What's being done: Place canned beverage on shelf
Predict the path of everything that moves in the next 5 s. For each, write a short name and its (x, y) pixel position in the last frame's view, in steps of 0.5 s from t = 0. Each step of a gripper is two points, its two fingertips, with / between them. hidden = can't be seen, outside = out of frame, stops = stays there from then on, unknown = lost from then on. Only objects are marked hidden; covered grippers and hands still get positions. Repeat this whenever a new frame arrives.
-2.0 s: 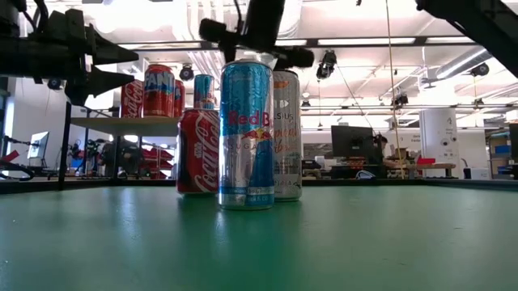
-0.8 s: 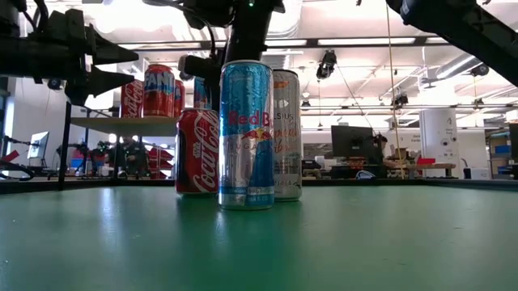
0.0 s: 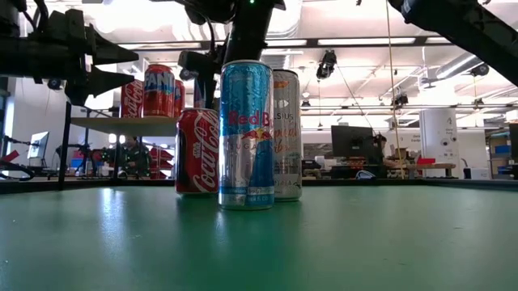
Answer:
robot's right gripper: (202, 87)/(238, 104) (232, 55)/(262, 76) (261, 57)/(274, 70) (288, 60)/(296, 75) (308, 52)/(308, 66) (335, 59)/(330, 70) (367, 69)/(361, 80) (386, 64)/(379, 72) (399, 42)/(392, 48) (411, 39)/(403, 48) (401, 74)/(396, 85)

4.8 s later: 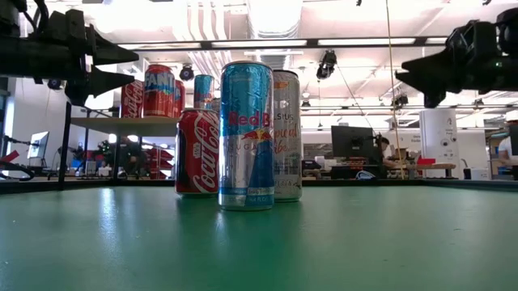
slim silver can: (229, 144) (229, 144) (229, 144) (229, 144) (229, 144) (229, 144) (229, 144) (229, 144) (229, 144) (229, 144) (230, 131)
robot's left gripper: (135, 77)/(139, 59) (135, 77)/(139, 59) (135, 77)/(139, 59) (135, 80)/(140, 63) (144, 79)/(151, 55) (137, 87)/(165, 69) (164, 72)/(197, 61) (194, 92)/(228, 86) (210, 105)/(252, 99) (210, 124)/(252, 122) (216, 124)/(244, 123)
robot's right gripper: (402, 66)/(396, 76) (401, 76)/(396, 86) stops

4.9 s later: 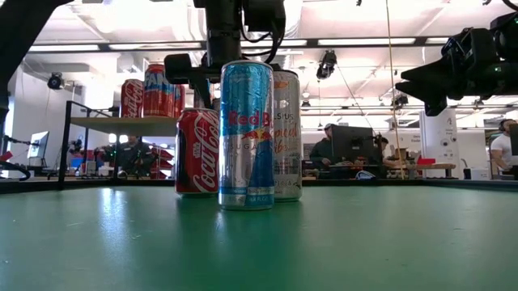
slim silver can: (229, 144) (232, 97) (240, 67) (238, 67) (234, 74) (231, 80) (234, 84) (238, 86) stops
robot's left gripper: (216, 126)/(244, 124) (221, 86)/(248, 82) (231, 47)/(250, 35) (228, 58)/(243, 48) (225, 61)/(238, 52) (221, 70)/(234, 63) (220, 74)/(236, 66) (218, 75)/(235, 68) (220, 69)/(243, 62) (220, 56)/(246, 54) (225, 63)/(251, 63)

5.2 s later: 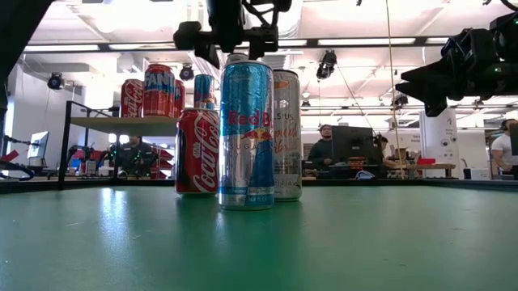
robot's left gripper: (222, 67)/(248, 67) (224, 70)/(249, 69) (226, 79)/(250, 79) (227, 80)/(249, 81) (229, 85)/(250, 86) (232, 89)/(253, 90) (230, 91)/(250, 92) (227, 92)/(253, 95) (211, 80)/(246, 82) (186, 72)/(233, 67) (176, 94)/(227, 94)

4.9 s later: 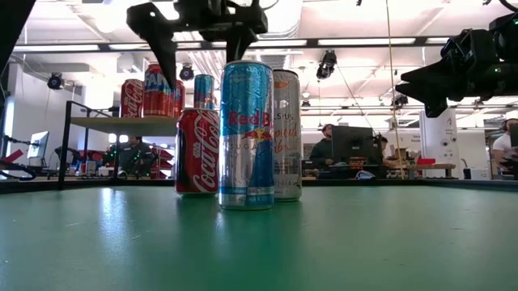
red Coca-Cola can: (199, 152) (199, 152) (199, 152) (200, 152) (174, 118) (127, 89) (122, 76) (117, 73) (110, 79) (111, 85) (114, 90)
robot's left gripper: (176, 89)/(227, 88) (168, 112)/(221, 116) (176, 129)/(227, 131) (180, 141)/(216, 143) (156, 96)/(193, 101) (110, 69)/(148, 69) (109, 57)/(139, 52) (105, 59)/(132, 55) (99, 64)/(124, 64) (102, 71)/(126, 72) (105, 78)/(130, 79)

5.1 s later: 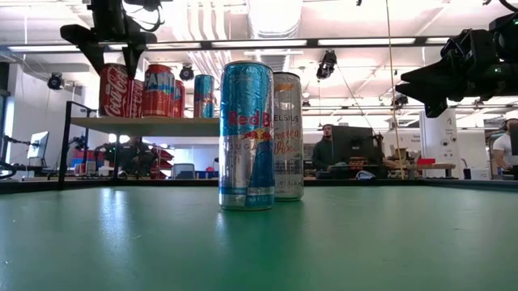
blue Red Bull can: (247, 135) (247, 135) (247, 135) (247, 135) (247, 135) (247, 135) (247, 135) (247, 135) (247, 135) (245, 122) (242, 101)
robot's left gripper: (105, 79)/(129, 80) (106, 81)/(130, 82) (105, 81)/(133, 82) (90, 80)/(127, 80) (87, 67)/(130, 62) (91, 54)/(144, 48) (151, 42)/(213, 34) (207, 73)/(283, 62) (202, 89)/(277, 84) (214, 119)/(278, 120) (218, 118)/(259, 119)

